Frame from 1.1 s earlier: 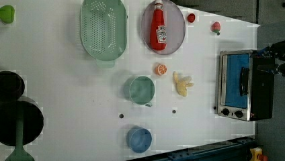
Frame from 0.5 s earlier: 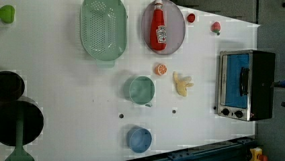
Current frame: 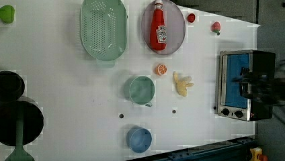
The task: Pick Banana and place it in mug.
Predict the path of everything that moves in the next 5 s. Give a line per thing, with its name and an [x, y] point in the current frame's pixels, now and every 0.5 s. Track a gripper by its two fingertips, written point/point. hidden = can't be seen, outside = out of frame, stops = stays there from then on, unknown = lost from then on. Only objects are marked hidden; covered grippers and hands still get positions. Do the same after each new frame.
peeled toy banana: [183, 85] [183, 85] [182, 85] [182, 85] [190, 83] [209, 80] [236, 81] [208, 83] [180, 85] [155, 87] [143, 88]
black robot gripper: [232, 80]/[243, 96] [202, 86]/[210, 94] [182, 90]/[188, 93] [178, 92]/[182, 94] [184, 90]/[189, 92] [203, 89]/[208, 91] [228, 91]/[232, 94] [200, 93]/[205, 95] [172, 95]/[177, 97] [148, 97]/[152, 99] [140, 95]/[146, 99]

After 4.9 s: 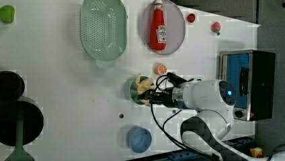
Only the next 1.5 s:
peeled toy banana: [145, 88] [138, 86] stops
black robot gripper: [138, 97]/[142, 99] [147, 88]/[159, 98] [198, 86]/[212, 102] outside

